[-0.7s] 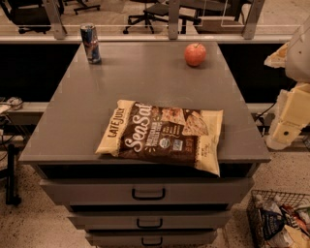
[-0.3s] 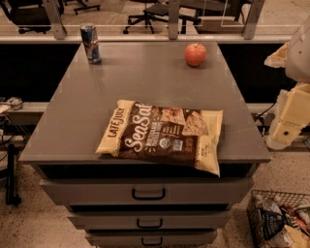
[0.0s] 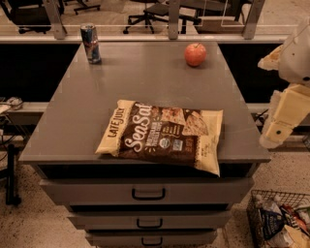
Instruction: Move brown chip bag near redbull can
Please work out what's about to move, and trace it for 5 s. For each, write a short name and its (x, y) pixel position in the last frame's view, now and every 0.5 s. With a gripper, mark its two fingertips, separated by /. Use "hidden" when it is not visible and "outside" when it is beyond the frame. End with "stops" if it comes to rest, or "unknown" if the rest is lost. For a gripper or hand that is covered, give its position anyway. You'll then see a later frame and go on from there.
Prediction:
brown chip bag: (162, 135) (162, 135) (162, 135) (162, 135) (162, 136) (164, 131) (172, 120) (170, 109) (168, 99) (162, 91) (151, 85)
robot gripper with yellow fingers: (267, 144)/(259, 64) (228, 146)/(223, 79) (202, 148)/(200, 90) (187, 147)/(186, 100) (179, 140)/(181, 112) (181, 127)/(183, 115) (190, 113)/(190, 106) (187, 103)/(188, 96) (185, 92)/(186, 86) (177, 83)/(178, 77) (165, 80)/(167, 75)

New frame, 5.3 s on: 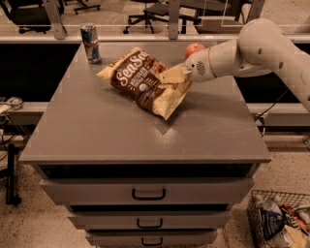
brown chip bag: (146, 82) (135, 75) (130, 72) (126, 70) (123, 68) (121, 68) stops
robot gripper with yellow fingers: (160, 78)/(162, 73) (147, 70)/(149, 66) (140, 67)/(142, 62) (137, 65)/(138, 60) (133, 63)/(135, 59) (129, 65)/(131, 60) (128, 65)/(130, 60) (122, 70)/(129, 52) (117, 72)/(131, 45) (140, 68)/(158, 32) (177, 66)/(200, 16)

